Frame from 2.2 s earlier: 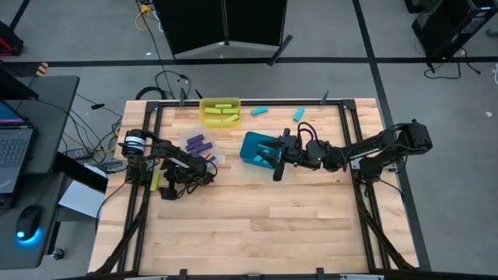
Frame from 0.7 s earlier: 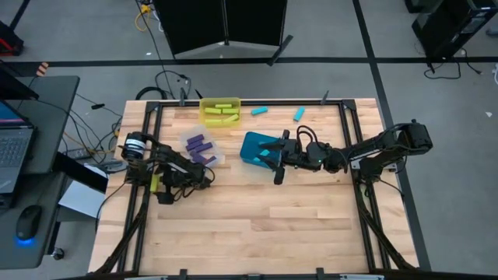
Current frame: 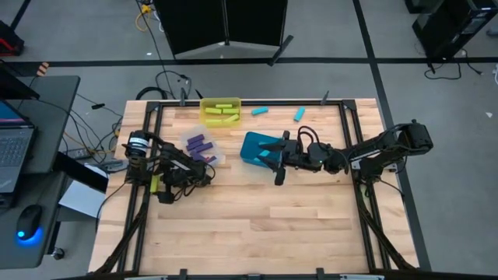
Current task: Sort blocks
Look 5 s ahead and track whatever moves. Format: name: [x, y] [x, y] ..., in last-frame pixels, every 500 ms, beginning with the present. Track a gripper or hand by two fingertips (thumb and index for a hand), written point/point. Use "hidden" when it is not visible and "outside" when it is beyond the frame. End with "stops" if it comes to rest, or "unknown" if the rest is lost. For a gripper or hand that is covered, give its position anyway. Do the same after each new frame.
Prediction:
yellow-green block: [154, 184] [154, 184] [156, 184] [154, 184] [155, 183] [156, 185] [172, 187] [191, 187] [195, 188] hidden hidden
robot's left gripper: [153, 176]/[152, 195] [153, 177]/[152, 195] [157, 176]/[156, 188] [155, 177]/[154, 196] [156, 175]/[154, 194] [155, 178]/[155, 197] [170, 181]/[170, 200] [194, 175]/[194, 195] [201, 175]/[208, 194] [192, 176]/[206, 190] [188, 180]/[204, 189]

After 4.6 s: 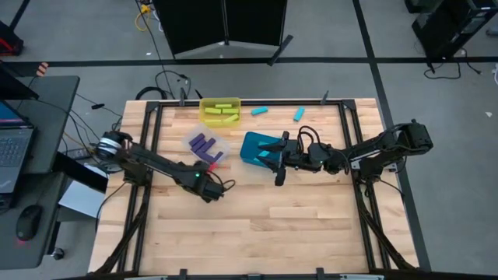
robot's left gripper: [190, 174]/[205, 187] [190, 181]/[205, 189] [197, 185]/[202, 187] [203, 152]/[207, 155] [212, 102]/[216, 104] [218, 103]/[223, 105] [211, 98]/[225, 104] [210, 96]/[223, 104] [209, 97]/[221, 107] [206, 101]/[219, 112] [205, 103]/[218, 112]
robot's right gripper: [256, 157]/[258, 147] [256, 153]/[258, 144] [256, 151]/[259, 142] [257, 145]/[260, 136] [258, 136]/[261, 127] [261, 121]/[265, 114] [266, 117]/[271, 112] [288, 103]/[296, 101] [288, 115]/[301, 115] [293, 119]/[304, 119] [295, 118]/[300, 118]

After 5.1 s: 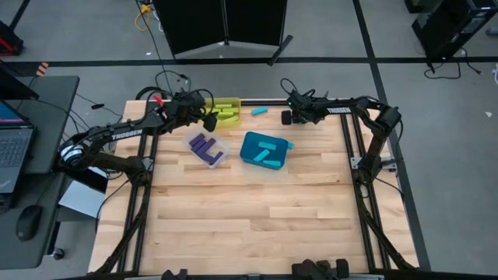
teal block: hidden [280, 119] [256, 144] [252, 150] stops
robot's left gripper: [206, 103]/[218, 113] [213, 103]/[224, 111] [216, 104]/[227, 111] [219, 109]/[230, 117] [220, 108]/[231, 116] [236, 101]/[246, 110] [249, 95]/[259, 106] [257, 98]/[265, 109] [258, 100]/[264, 110] [259, 104]/[262, 114] [256, 108]/[258, 119]
robot's right gripper: [295, 118]/[300, 118] [275, 115]/[279, 113] [259, 149]/[263, 141] [265, 132]/[272, 119] [288, 118]/[296, 110] [290, 120]/[297, 112] [290, 121]/[296, 113] [289, 123]/[295, 114] stops

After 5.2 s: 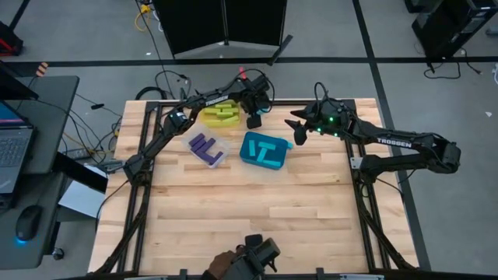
human hand: [246, 264]/[239, 250] [246, 267]/[241, 253] [244, 267]/[239, 253] [243, 267]/[237, 253] [247, 263]/[239, 247] [252, 259]/[244, 243] [246, 250]/[237, 236] [246, 252]/[237, 238] stops
robot's left gripper: [256, 111]/[258, 121] [257, 117]/[257, 123] [259, 111]/[260, 118] [256, 115]/[257, 122] [254, 108]/[256, 116] [259, 106]/[261, 114] [259, 102]/[261, 109] [258, 107]/[260, 114] stops

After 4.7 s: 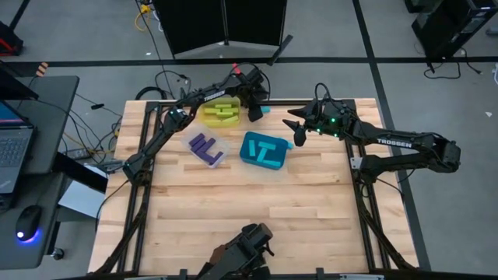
teal block: [262, 110] [262, 110] [264, 110] [266, 117] [268, 124] [267, 147] [271, 152] stops
human hand: [244, 254]/[235, 241] [244, 254]/[235, 241] [246, 256]/[237, 243] [244, 265]/[235, 254] [242, 274]/[233, 266] outside outside outside outside outside outside
robot's left gripper: [258, 110]/[259, 114] [258, 110]/[259, 114] [259, 111]/[260, 114] [262, 111]/[263, 114] [265, 115]/[265, 118] [260, 144]/[258, 147] [258, 137]/[257, 147] [260, 110]/[260, 119] [236, 82]/[237, 93] [202, 67]/[206, 79] [173, 59]/[180, 72]
robot's right gripper: [283, 121]/[288, 112] [283, 120]/[288, 111] [283, 120]/[287, 111] [283, 120]/[287, 111] [283, 118]/[288, 109] [283, 117]/[288, 108] [289, 116]/[295, 107] [296, 140]/[302, 131] [294, 149]/[300, 138] [289, 153]/[294, 142] [287, 150]/[291, 143]

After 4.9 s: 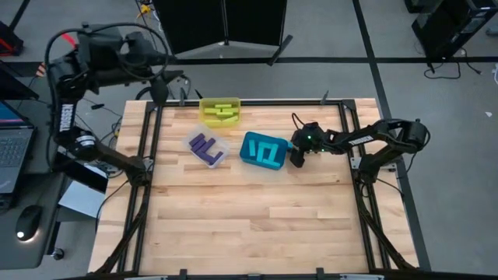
teal block: [287, 144] [291, 135] [292, 130] [285, 140] [278, 148] [271, 148] [264, 149] [263, 153] [262, 156] hidden hidden
robot's left gripper: [177, 59]/[183, 71] [162, 65]/[169, 76] [154, 80]/[162, 90] [178, 99]/[184, 108] [200, 111]/[205, 119] [207, 109]/[212, 116] [209, 109]/[214, 118] [208, 110]/[212, 119] [198, 108]/[204, 115] [198, 113]/[198, 113] [179, 111]/[179, 111]
robot's right gripper: [287, 151]/[291, 142] [290, 144]/[293, 141] [294, 131]/[298, 128] [285, 137]/[287, 132] [282, 154]/[282, 149] [274, 152]/[275, 147] [269, 155]/[270, 149] [271, 144]/[275, 132] [288, 111]/[288, 111] [294, 129]/[294, 129] [303, 113]/[303, 113]

